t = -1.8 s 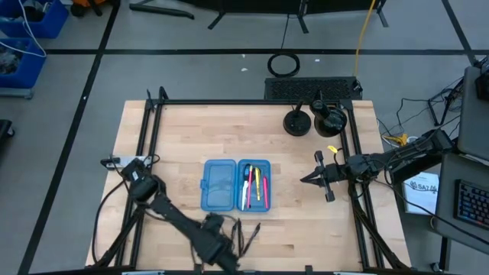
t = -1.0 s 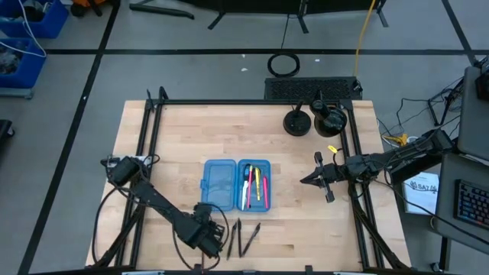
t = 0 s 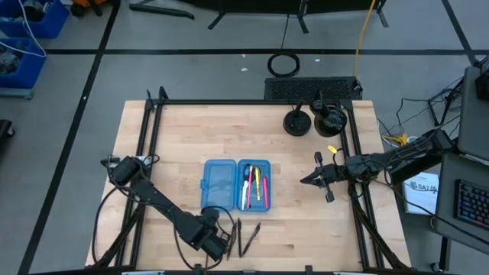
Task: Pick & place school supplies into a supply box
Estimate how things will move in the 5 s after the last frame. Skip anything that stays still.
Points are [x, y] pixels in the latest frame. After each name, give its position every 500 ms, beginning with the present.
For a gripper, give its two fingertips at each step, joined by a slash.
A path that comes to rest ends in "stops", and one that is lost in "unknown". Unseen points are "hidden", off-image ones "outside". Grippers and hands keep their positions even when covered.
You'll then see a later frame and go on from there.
red pencil: [208, 248] [234, 231] [245, 195] [247, 188] stops
robot's left gripper: [209, 231]/[209, 231] [239, 207]/[239, 208] [250, 166]/[250, 166] [246, 166]/[247, 166] [247, 167]/[248, 167] [247, 166]/[247, 166] [245, 166]/[247, 167] [242, 167]/[246, 169] [244, 167]/[246, 170] [221, 170]/[221, 170] [209, 177]/[209, 177]

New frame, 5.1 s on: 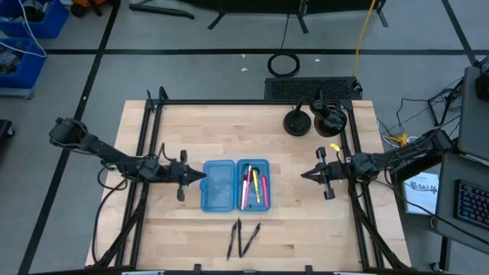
black pen: [251, 239] [251, 239] [251, 239] [251, 239] [251, 239] [251, 241] [253, 248] [257, 252] [258, 252] [258, 252] hidden
robot's left gripper: [206, 176]/[206, 176] [206, 171]/[206, 172] [206, 160]/[207, 161] [206, 153]/[206, 153] [206, 153]/[206, 155] stops
robot's right gripper: [302, 175]/[302, 175] [301, 172]/[301, 172] [261, 196]/[261, 196] [239, 227]/[239, 227] [238, 238]/[238, 238] [242, 242]/[242, 242] [251, 245]/[251, 245] [250, 239]/[250, 239] [252, 246]/[252, 246] [254, 253]/[256, 247] [252, 248]/[255, 241]

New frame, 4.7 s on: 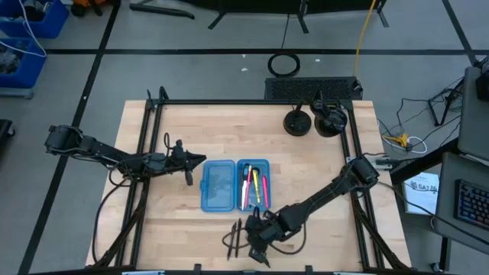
black pen: [258, 252] hidden hidden hidden [262, 246] [261, 241] [264, 241] hidden [264, 254] hidden hidden
robot's right gripper: [252, 247]/[255, 240] [251, 247]/[255, 240] [247, 249]/[249, 241] [261, 246]/[262, 238] [269, 242]/[270, 234] [272, 234]/[272, 233] [274, 236]/[274, 235] [276, 229]/[276, 228] [280, 211]/[279, 211] [258, 188]/[257, 188] [260, 185]/[259, 185]

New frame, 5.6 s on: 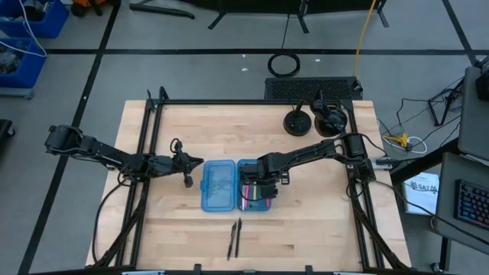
robot's left gripper: [204, 160]/[204, 161] [204, 160]/[204, 162] [204, 160]/[205, 161] [205, 159]/[205, 160] [207, 160]/[208, 161] [212, 190]/[213, 191] [229, 230]/[230, 231] [222, 237]/[230, 245] [224, 233]/[234, 241] stops
robot's right gripper: [263, 182]/[262, 182] [262, 179]/[257, 179] [271, 161]/[271, 157] [288, 178]/[288, 177] [294, 179]/[294, 179] [298, 183]/[298, 182] stops

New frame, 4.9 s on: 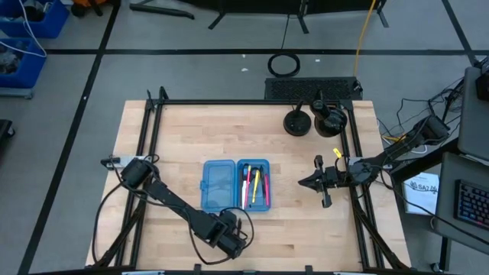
robot's left gripper: [223, 236]/[233, 243] [226, 236]/[236, 244] [224, 238]/[234, 245] [214, 235]/[224, 242] [210, 233]/[221, 239] [216, 225]/[223, 235] [221, 226]/[229, 237] [215, 234]/[225, 242] [213, 235]/[222, 244] [210, 236]/[215, 242] [215, 238]/[216, 239]

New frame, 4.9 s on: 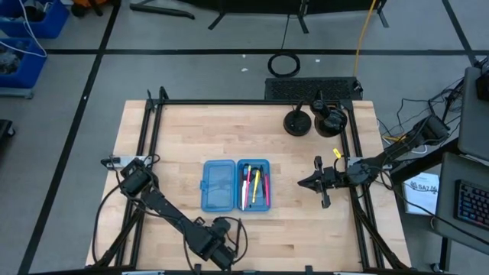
robot's left gripper: [214, 239]/[215, 239] [226, 236]/[227, 237] [258, 211]/[259, 211] [258, 186]/[259, 186] [251, 184]/[252, 185] [251, 187]/[260, 190] [237, 188]/[245, 197] [219, 233]/[219, 233] [211, 216]/[211, 217] [211, 214]/[211, 214] [225, 240]/[225, 241]
robot's right gripper: [298, 183]/[298, 183] [298, 184]/[298, 183] [298, 184]/[298, 184] [298, 184]/[298, 184] [298, 185]/[298, 184] [298, 185]/[298, 184] [298, 184]/[298, 184] [299, 183]/[299, 183] [297, 184]/[297, 184] [297, 174]/[297, 174] [297, 171]/[297, 171]

